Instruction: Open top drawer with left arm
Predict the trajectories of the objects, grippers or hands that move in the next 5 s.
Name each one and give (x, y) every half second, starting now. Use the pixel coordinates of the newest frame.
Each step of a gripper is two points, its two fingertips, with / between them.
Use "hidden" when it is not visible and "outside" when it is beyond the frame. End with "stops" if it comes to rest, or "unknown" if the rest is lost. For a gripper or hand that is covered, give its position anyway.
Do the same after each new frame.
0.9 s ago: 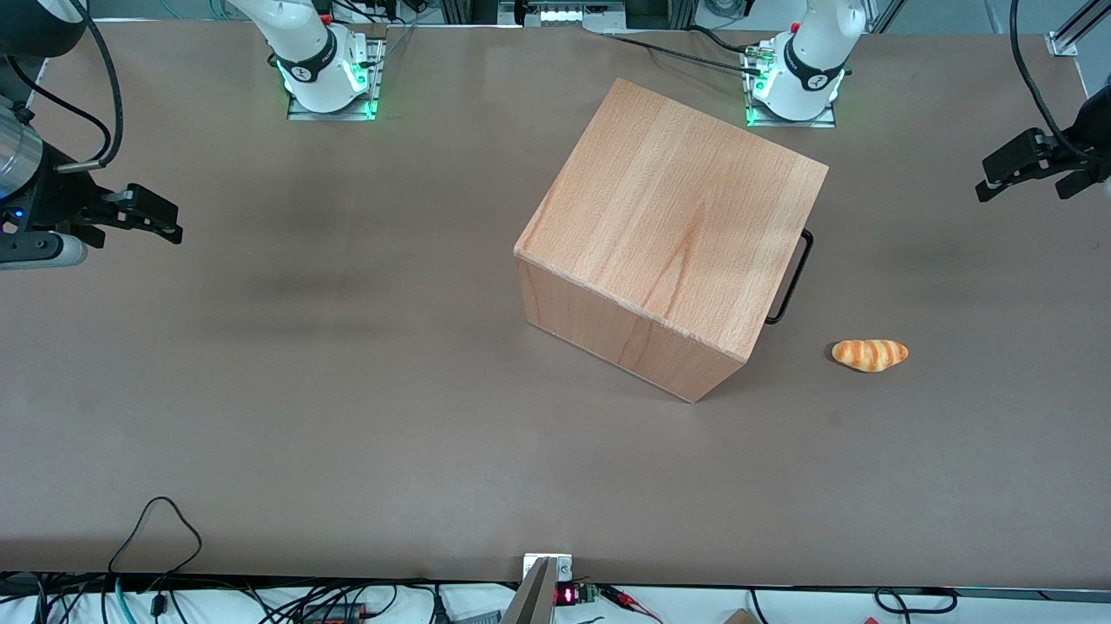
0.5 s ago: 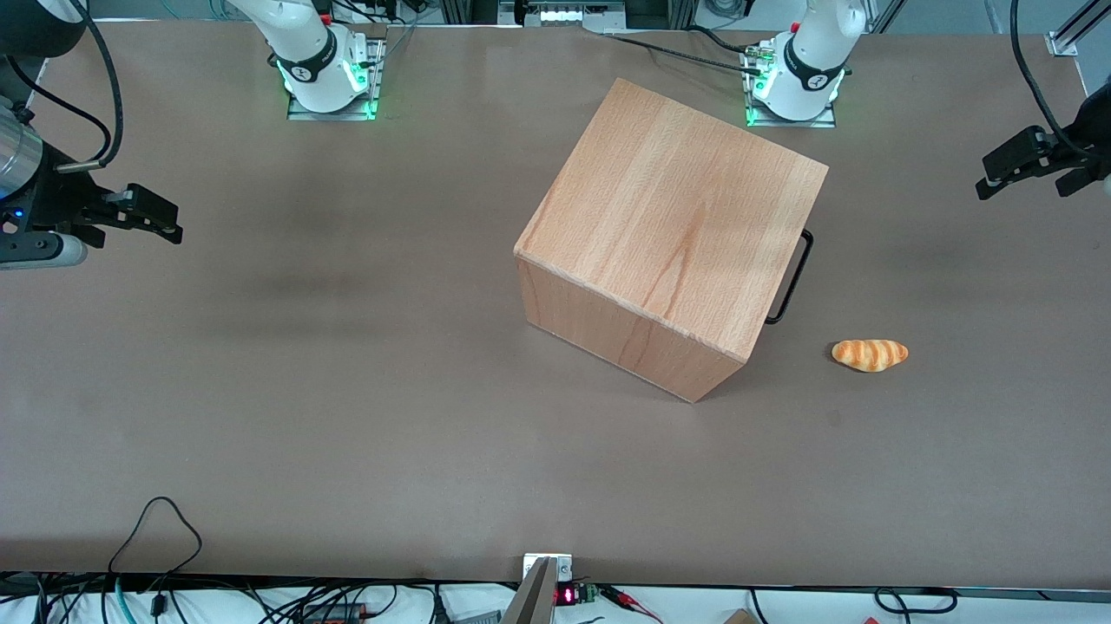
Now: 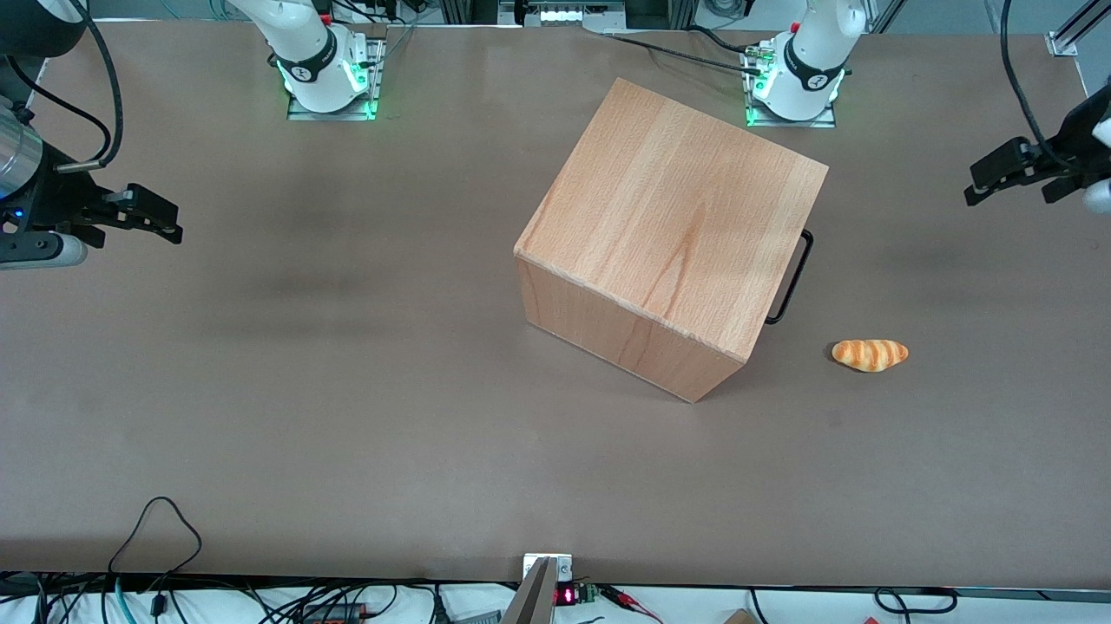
wooden drawer with black handle: (689, 248) (689, 248) (689, 248) (689, 248) (689, 248) (689, 248) (689, 248) (725, 264) (807, 300) (840, 315) (854, 321)
right gripper: (967, 199)/(972, 172) (885, 243)/(887, 218) (842, 261)/(843, 238) (807, 277)/(807, 257) (790, 279)/(792, 262) (788, 283)/(790, 265) (784, 287)/(787, 271) (817, 303)/(819, 289) (898, 332)/(903, 318) (935, 341)/(939, 327) (973, 319)/(978, 301)

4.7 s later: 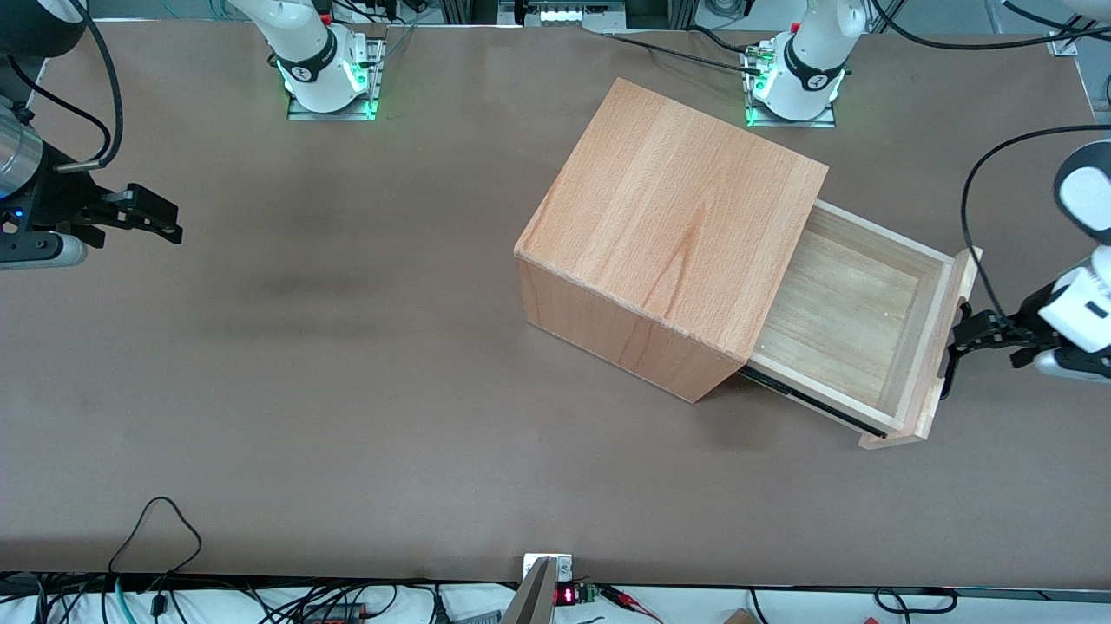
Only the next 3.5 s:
right gripper: (951, 345)/(955, 331) (989, 300)/(995, 279) (1013, 246)/(1021, 221) (1013, 207)/(1021, 181) stops

